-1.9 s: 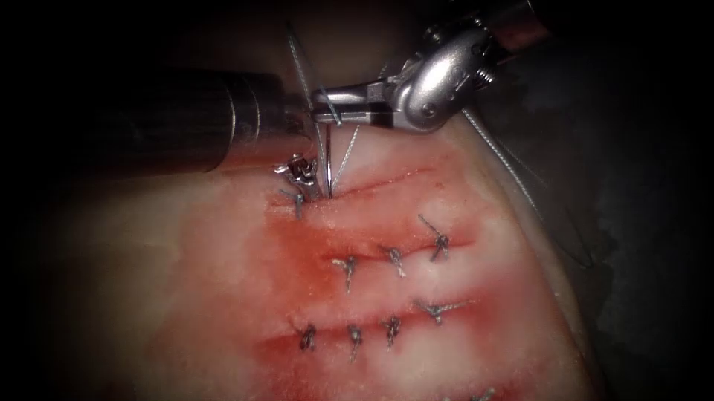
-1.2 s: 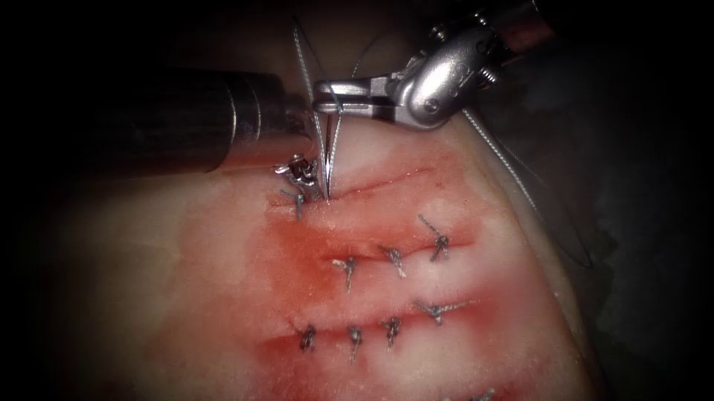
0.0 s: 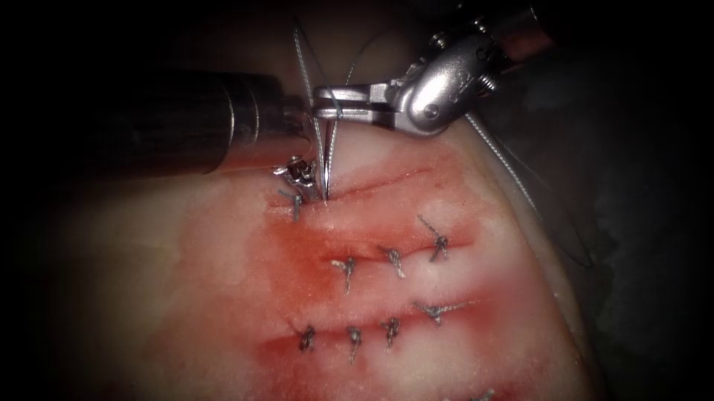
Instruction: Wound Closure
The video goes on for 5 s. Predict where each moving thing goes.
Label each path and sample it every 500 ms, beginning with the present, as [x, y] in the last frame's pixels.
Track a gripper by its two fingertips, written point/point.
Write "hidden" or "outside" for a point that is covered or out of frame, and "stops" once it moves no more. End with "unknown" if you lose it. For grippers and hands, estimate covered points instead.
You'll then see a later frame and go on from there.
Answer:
right gripper: [314, 113]/[316, 92] [315, 107]/[317, 87] [318, 103]/[320, 83] [323, 103]/[325, 83] [327, 102]/[329, 82] [326, 100]/[329, 81] [326, 99]/[328, 81] [326, 97]/[329, 79] [326, 96]/[329, 77] [327, 95]/[330, 76] [328, 99]/[330, 82]

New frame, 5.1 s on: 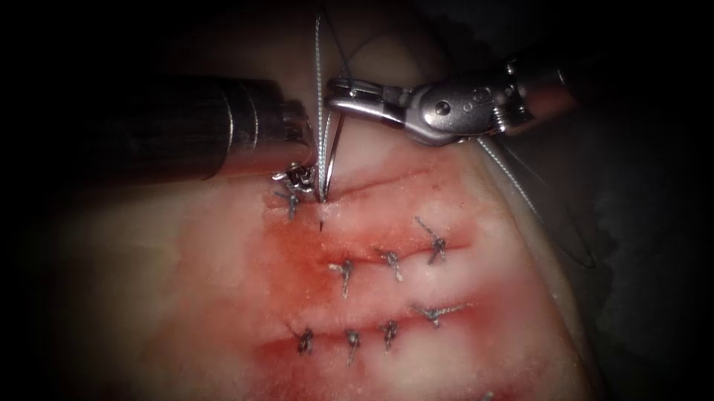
curved suture needle: [334, 150] [334, 137] [332, 136] [336, 135] [337, 134] [338, 134] [339, 135] [339, 132] stops
right gripper: [328, 100]/[330, 84] [325, 86]/[330, 69] [325, 85]/[330, 68] [331, 84]/[335, 67] [332, 84]/[336, 67] [334, 82]/[337, 66] [334, 85]/[338, 68] [336, 80]/[340, 63] [337, 76]/[342, 59] stops

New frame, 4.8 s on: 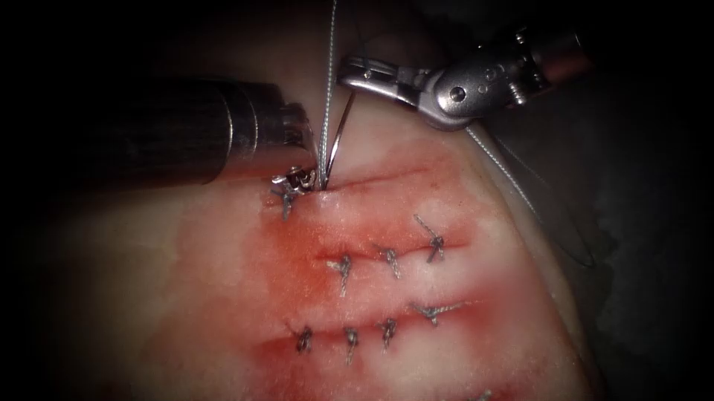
curved suture needle: [343, 131] [345, 130] [348, 121] [347, 122] [346, 127] [345, 125] [342, 116] [337, 121] [333, 122] [331, 120] [330, 128]
right gripper: [341, 79]/[346, 62] [342, 78]/[347, 62] [347, 70]/[352, 54] [346, 69]/[351, 53] [346, 74]/[351, 58] [345, 72]/[350, 55] [342, 62]/[348, 46] [335, 69]/[340, 52] [329, 71]/[333, 53] [326, 71]/[330, 53] [321, 79]/[326, 61]

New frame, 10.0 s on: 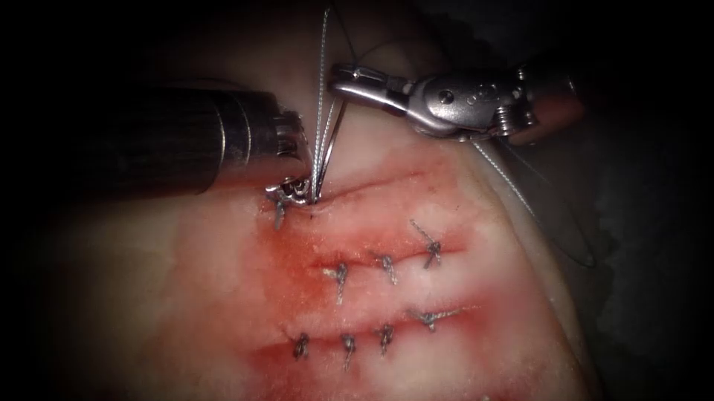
curved suture needle: [331, 144] [329, 127] [329, 131] [329, 135] [331, 137] [329, 141] [328, 144] [329, 147] [334, 150] [339, 154] [339, 155]
left gripper: [300, 205]/[307, 203] [299, 203]/[306, 200] [298, 203]/[305, 201] [298, 204]/[305, 202] [300, 206]/[307, 204] [300, 206]/[307, 204] [301, 207]/[308, 205] [303, 207]/[310, 204] [307, 205]/[314, 202] [312, 203]/[317, 200] [312, 233]/[318, 228]
right gripper: [331, 88]/[336, 71] [328, 72]/[335, 56] [326, 77]/[332, 60] [324, 82]/[329, 65] [325, 86]/[330, 69] [321, 89]/[327, 72] [318, 92]/[323, 75] [320, 95]/[324, 79] [327, 100]/[331, 84] [334, 105]/[338, 89] [334, 110]/[337, 96]

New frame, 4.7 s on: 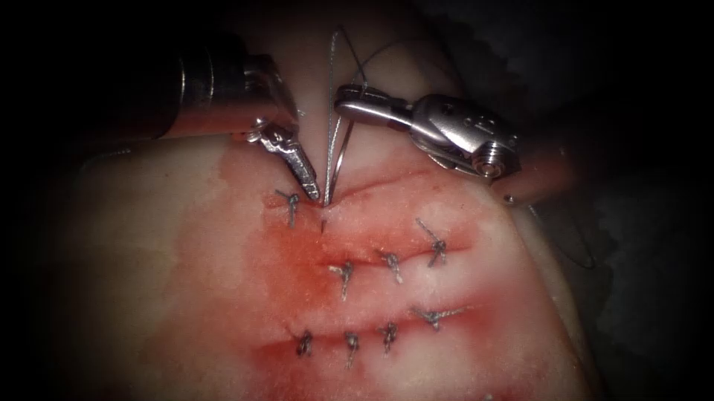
curved suture needle: [341, 155] [338, 154] [334, 154] [332, 155] [332, 158] [335, 166] [340, 176] [342, 186] [206, 84] hidden hidden
grey braided suture thread: [393, 123] [392, 126] [391, 129] [391, 131] [391, 131] [390, 134] [386, 139] [397, 153] [387, 137] [355, 123] [327, 142]
left gripper: [314, 203]/[319, 199] [311, 253]/[318, 246] [309, 304]/[316, 293] [301, 305]/[314, 273] [290, 273]/[312, 209] [311, 256]/[330, 196] [353, 249]/[362, 219] [413, 212]/[415, 205] outside outside outside
right gripper: [337, 107]/[340, 91] [331, 112]/[334, 99] [326, 117]/[328, 107] [322, 123]/[325, 115] [320, 129]/[323, 122] [318, 137]/[330, 117] [315, 147]/[344, 105] [341, 118]/[374, 72] [326, 108]/[338, 86] [276, 168]/[277, 158] [274, 285]/[271, 276]

